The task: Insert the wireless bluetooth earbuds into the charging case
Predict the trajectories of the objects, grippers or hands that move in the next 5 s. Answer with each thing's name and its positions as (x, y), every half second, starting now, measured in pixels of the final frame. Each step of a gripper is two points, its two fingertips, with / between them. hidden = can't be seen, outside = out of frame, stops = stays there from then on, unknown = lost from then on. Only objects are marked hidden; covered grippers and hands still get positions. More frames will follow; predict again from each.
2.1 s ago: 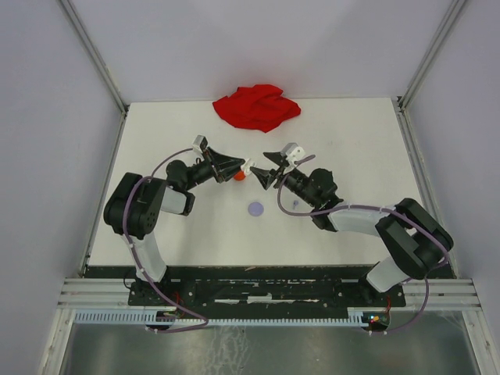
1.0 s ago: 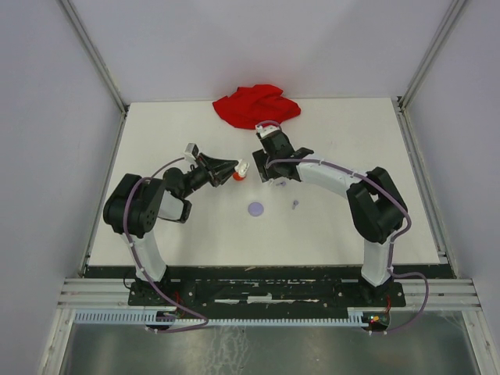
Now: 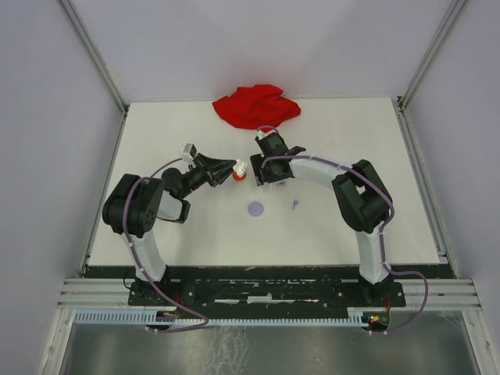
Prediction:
white earbud: (271, 181) (270, 182) (267, 183) (265, 183) (263, 184) (262, 183) (262, 183) hidden hidden (259, 158) (248, 164)
robot's left gripper: (237, 165)/(236, 162) (236, 164)/(235, 161) (236, 164)/(235, 161) (233, 165)/(232, 162) (231, 164)/(230, 161) (230, 164)/(229, 161) (230, 164)/(229, 161) (230, 164)/(229, 161) (234, 167)/(233, 164) (244, 169)/(243, 165) (247, 168)/(245, 165)
robot's right gripper: (259, 182)/(275, 178) (258, 182)/(274, 179) (256, 183)/(270, 180) (256, 183)/(266, 181) (257, 182)/(263, 180) (258, 182)/(263, 181) (260, 181)/(262, 180) (264, 172)/(266, 171) (266, 158)/(268, 157) (259, 156)/(260, 154) (247, 164)/(248, 162)

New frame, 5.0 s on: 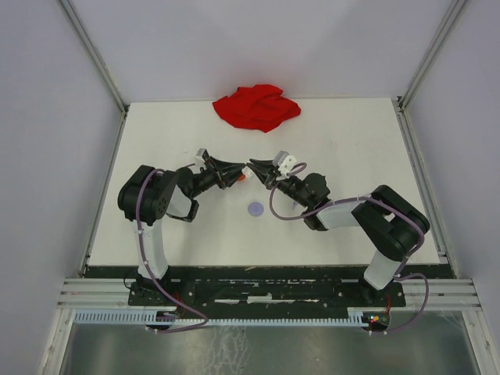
white charging case: (247, 171) (247, 169) (247, 167) (247, 167) (247, 166) (248, 165) (249, 166) (247, 164) (248, 158) stops
robot's left gripper: (247, 168)/(245, 165) (247, 167)/(245, 163) (247, 166)/(246, 163) (247, 165)/(245, 162) (247, 165)/(245, 162) (246, 163)/(245, 159) (246, 165)/(245, 161) (245, 163)/(243, 159) (244, 156)/(243, 153) stops
robot's right gripper: (247, 163)/(249, 161) (245, 168)/(247, 166) (246, 169)/(247, 167) (247, 168)/(248, 166) (248, 169)/(250, 167) (245, 175)/(253, 163) (257, 161)/(275, 148) (270, 169)/(294, 159) (269, 176)/(293, 165) (254, 181)/(276, 167) (248, 178)/(269, 164)

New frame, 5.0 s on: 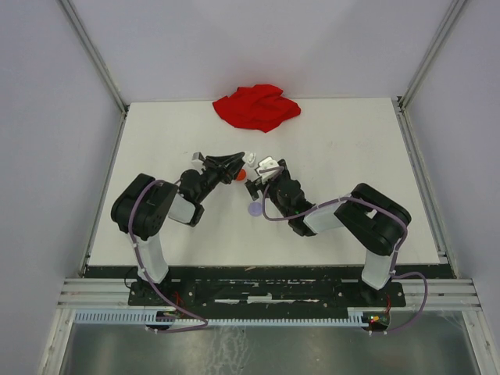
white charging case: (249, 159) (249, 162) (249, 166) (247, 169) (234, 168) (230, 179) (226, 184) (225, 186) stops
robot's left gripper: (246, 157)/(244, 153) (246, 162)/(244, 158) (246, 164)/(244, 161) (245, 169)/(244, 166) (230, 169)/(229, 165) (225, 180)/(224, 176) (221, 184)/(220, 180) (219, 186)/(219, 182) (215, 186)/(217, 179) (208, 186)/(212, 178) (203, 180)/(206, 171)
robot's right gripper: (248, 179)/(269, 164) (247, 171)/(269, 158) (250, 169)/(273, 156) (260, 168)/(284, 157) (271, 162)/(296, 153) (262, 184)/(285, 172) (253, 198)/(273, 185) (248, 213)/(266, 199) (248, 217)/(266, 204) (248, 216)/(264, 203) (244, 225)/(259, 212)

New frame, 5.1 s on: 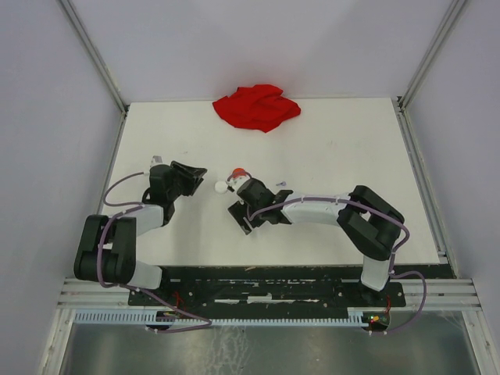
robot's left gripper: (202, 178)/(205, 170) (197, 177)/(199, 168) (191, 178)/(193, 169) stops
robot's right gripper: (242, 227)/(258, 213) (230, 224)/(245, 210) (221, 215)/(236, 200) (233, 205)/(248, 189) (233, 208)/(247, 192) (232, 212)/(245, 196) (230, 211)/(243, 196) (233, 216)/(245, 200) (234, 219)/(246, 203) (237, 213)/(247, 199) (239, 212)/(247, 201)

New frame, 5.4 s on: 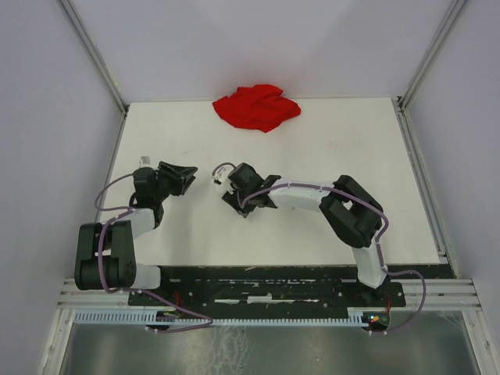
purple charging case: hidden hidden (247, 190) (246, 189) (246, 188) (246, 187) (247, 186) (249, 185) (250, 183) (252, 182) (249, 178)
robot's left gripper: (194, 176)/(196, 168) (211, 172)/(214, 165) (235, 179)/(238, 174) (239, 185)/(242, 180) (241, 187)/(244, 182) (243, 187)/(246, 184) (244, 186)/(245, 184) (245, 182)/(246, 180) (247, 182)/(248, 180) (249, 180)/(249, 178) (244, 179)/(244, 176)
robot's right gripper: (240, 210)/(247, 200) (245, 191)/(254, 181) (244, 197)/(252, 186) (244, 196)/(252, 186) (244, 196)/(252, 186) (245, 195)/(253, 185) (246, 194)/(254, 184) (254, 188)/(274, 173) (256, 183)/(278, 171) (258, 187)/(280, 176) (269, 182)/(294, 173)

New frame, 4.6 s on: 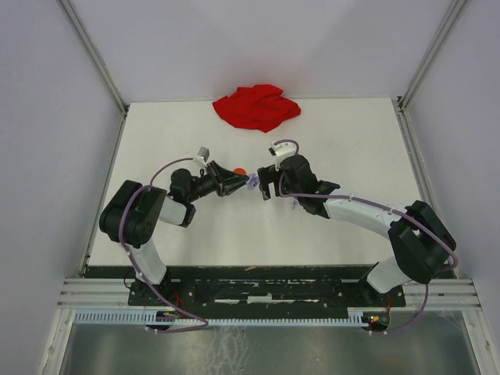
purple charging case: (252, 181) (248, 176) (247, 168) (244, 165) (243, 165) (243, 167) (243, 170) stops
robot's left gripper: (248, 180)/(248, 178) (243, 177)/(243, 174) (243, 168)/(244, 165) (240, 166)/(241, 163) (238, 164)/(240, 161) (239, 166)/(240, 164) stops
robot's right gripper: (261, 186)/(283, 176) (271, 182)/(296, 173) (272, 187)/(297, 176) (273, 189)/(298, 178) (282, 186)/(306, 179) (286, 195)/(304, 192) (287, 200)/(301, 199) (287, 201)/(300, 201) stops

